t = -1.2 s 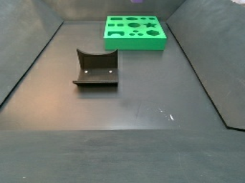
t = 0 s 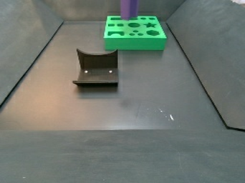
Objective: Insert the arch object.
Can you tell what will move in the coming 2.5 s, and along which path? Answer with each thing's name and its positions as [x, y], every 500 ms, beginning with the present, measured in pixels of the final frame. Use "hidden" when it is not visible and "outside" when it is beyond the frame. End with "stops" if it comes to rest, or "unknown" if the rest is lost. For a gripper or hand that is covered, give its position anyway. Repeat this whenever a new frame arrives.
purple arch-shaped peg: [129, 9] [123, 14] [118, 16] [118, 17] stops

